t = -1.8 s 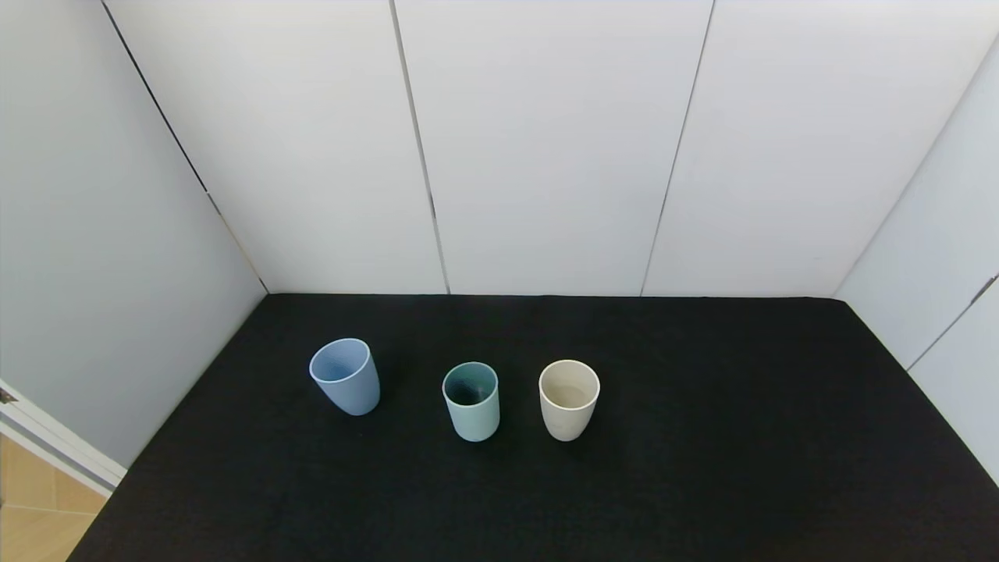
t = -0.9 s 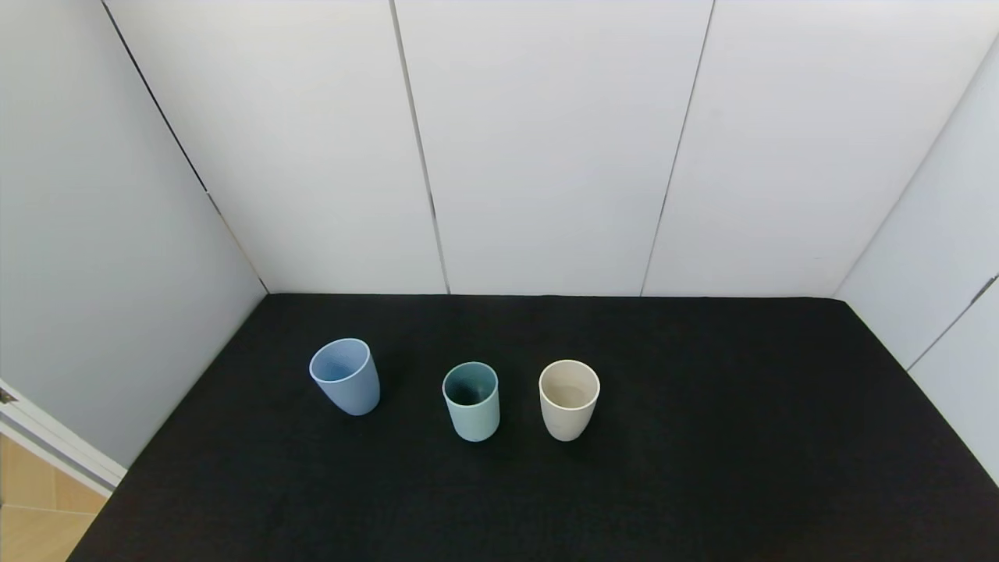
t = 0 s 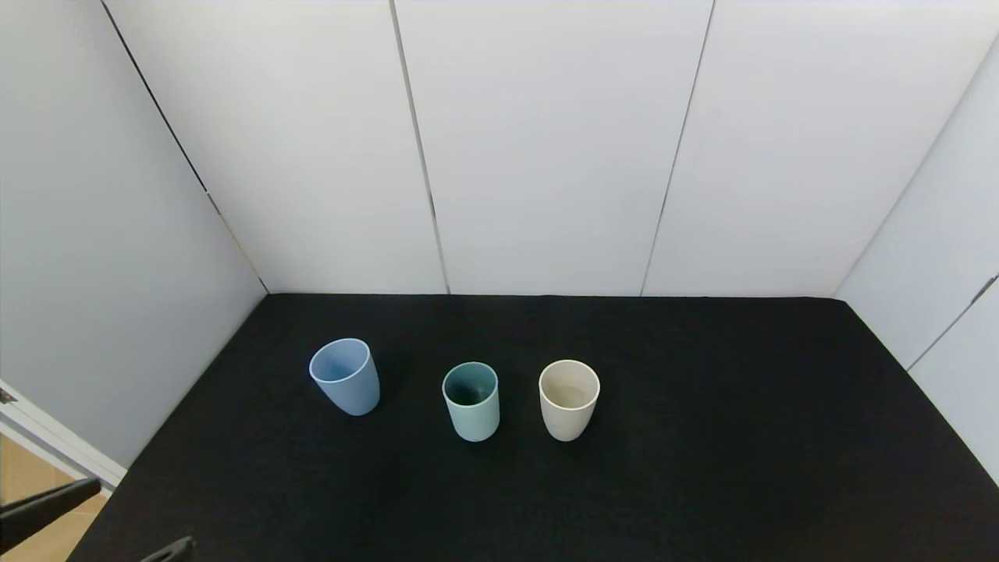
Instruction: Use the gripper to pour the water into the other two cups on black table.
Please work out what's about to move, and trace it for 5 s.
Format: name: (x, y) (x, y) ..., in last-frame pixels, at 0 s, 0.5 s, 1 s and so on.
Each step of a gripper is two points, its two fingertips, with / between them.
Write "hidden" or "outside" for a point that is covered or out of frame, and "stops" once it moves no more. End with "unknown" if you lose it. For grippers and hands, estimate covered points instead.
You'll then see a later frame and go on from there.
teal cup: (471, 401) (471, 401) (471, 401) (471, 401) (471, 401) (471, 401) (473, 402) (474, 403) (442, 388) (408, 373) (303, 342)
robot's left gripper: (106, 479)/(195, 528) (291, 422)/(360, 469) (397, 397)/(460, 436) (421, 404)/(481, 438) (436, 398)/(494, 429) (447, 386)/(504, 415) (452, 383)/(508, 411) (462, 384)/(500, 404) (450, 381)/(488, 399) (393, 352)/(435, 369) (279, 311)/(327, 331)

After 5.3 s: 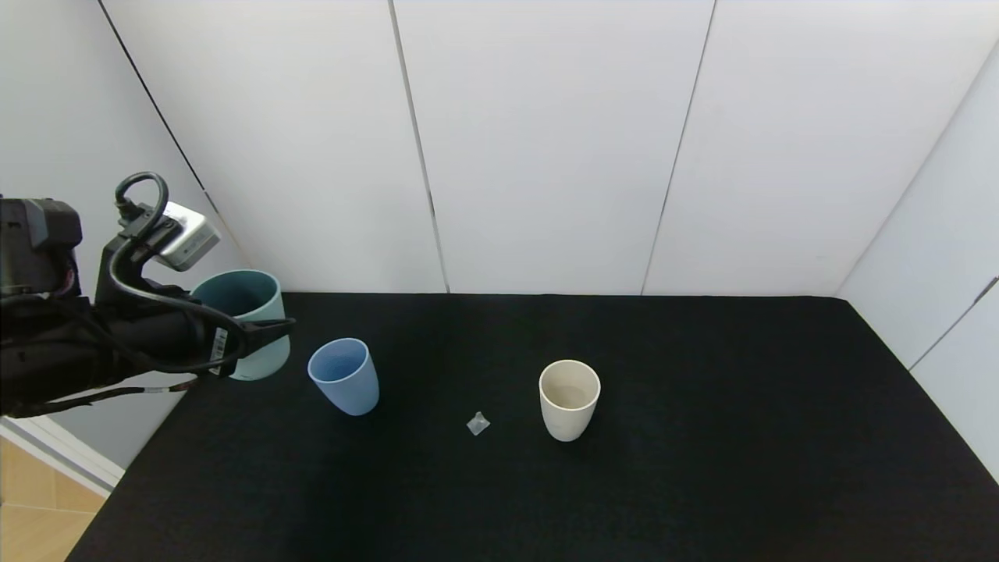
teal cup: (242, 325) (207, 331) (238, 337) (255, 337) (256, 336) (260, 333) (264, 328) (267, 323) (272, 319) stops
robot's left gripper: (228, 302)/(280, 324) (191, 307)/(242, 335) (236, 318)/(277, 350) (246, 319)/(283, 352) (245, 320)/(277, 357) (251, 308)/(279, 348) (255, 301)/(277, 344) (260, 293)/(278, 338) (265, 286)/(278, 332) stops

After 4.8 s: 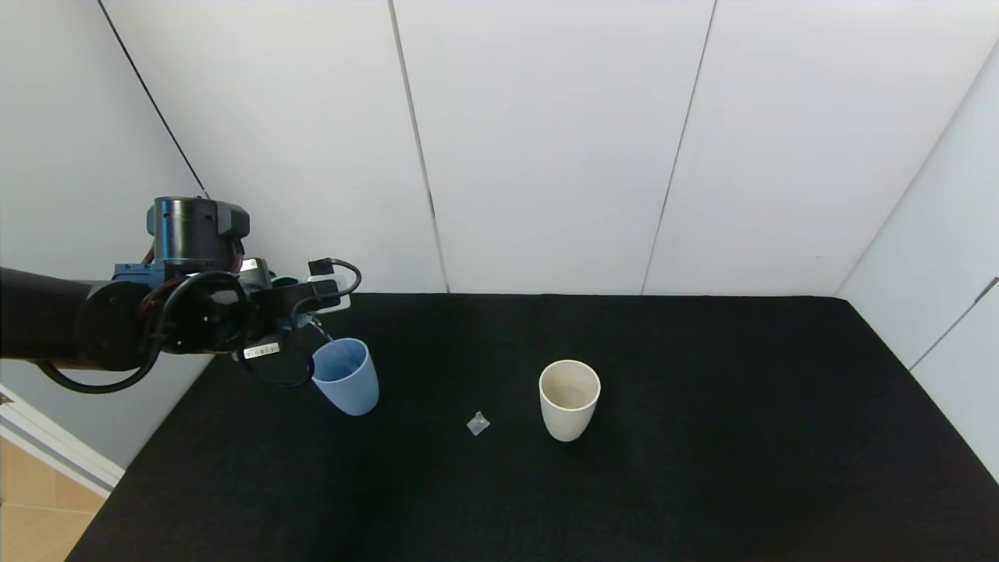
teal cup: (275, 317) (274, 316) (278, 317) (294, 315) (346, 300) (431, 285) (479, 299) (506, 315) (514, 326) (514, 328) (522, 333)
robot's left gripper: (266, 282)/(279, 328) (265, 281)/(277, 327) (266, 286)/(287, 330) (275, 287)/(307, 326) (328, 269)/(367, 306) (419, 256)/(457, 295) (473, 270)/(507, 308) (498, 294)/(523, 336) (506, 297)/(522, 343) (510, 296)/(519, 343) (515, 301)/(517, 350)

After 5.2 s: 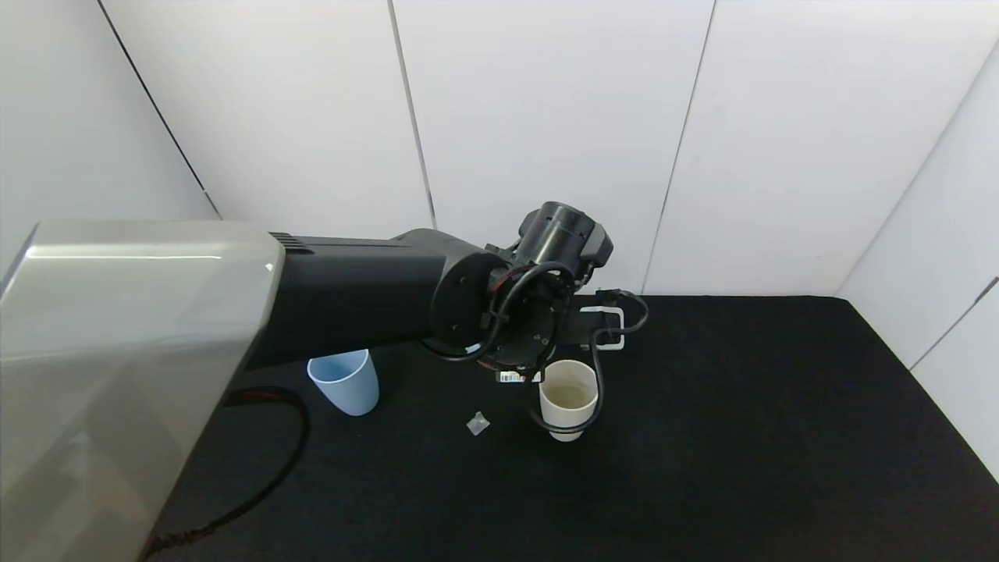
teal cup: (528, 336) (538, 334) (541, 334) (543, 333) (545, 333) (540, 340) (534, 349) (498, 340) (484, 315) (475, 323) (468, 330)
robot's left gripper: (518, 303)/(518, 353) (523, 298)/(515, 347) (521, 298)/(506, 345) (520, 294)/(502, 340) (522, 291)/(504, 338) (520, 297)/(508, 345) (518, 315)/(520, 365) (477, 314)/(499, 364) (465, 282)/(506, 318) (450, 299)/(501, 314) (445, 310)/(494, 320)

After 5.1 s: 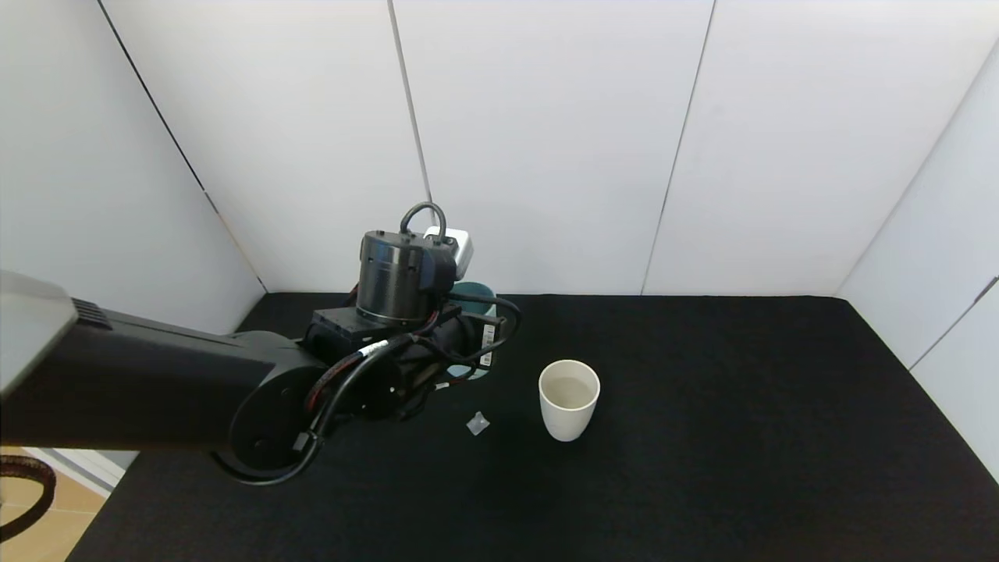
teal cup: (467, 331) (459, 351) (466, 375) (473, 397) (476, 401) stops
robot's left gripper: (442, 312)/(491, 321) (438, 336)/(484, 344) (448, 363)/(491, 371) (456, 379)/(498, 388) (458, 382)/(500, 391) (450, 379)/(505, 391) (439, 358)/(500, 369) (417, 328)/(487, 340) (345, 322)/(432, 337) (203, 393)/(309, 415) (84, 452)/(196, 479)

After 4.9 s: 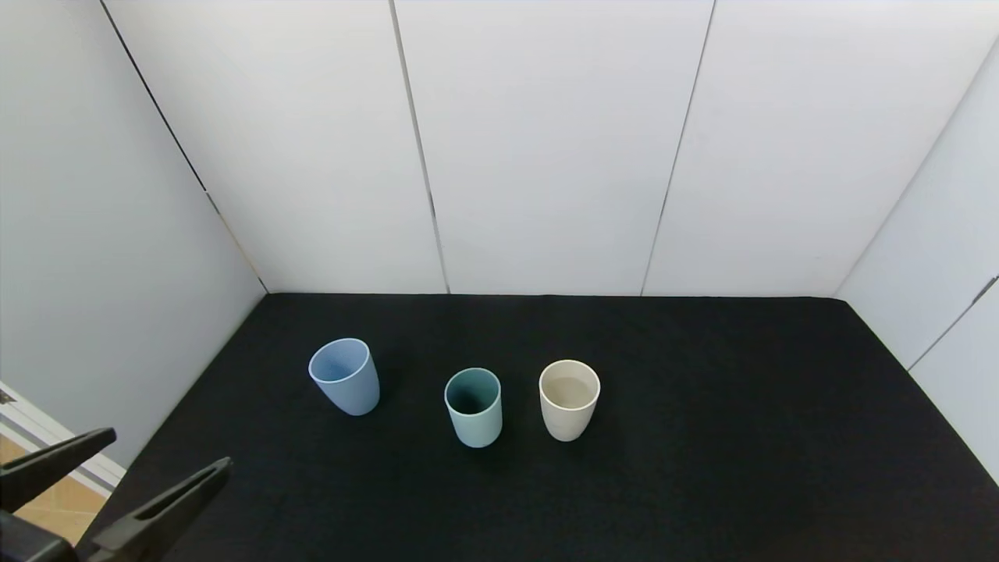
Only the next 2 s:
robot's left gripper: (105, 435)/(219, 459) outside/(110, 522) outside outside outside

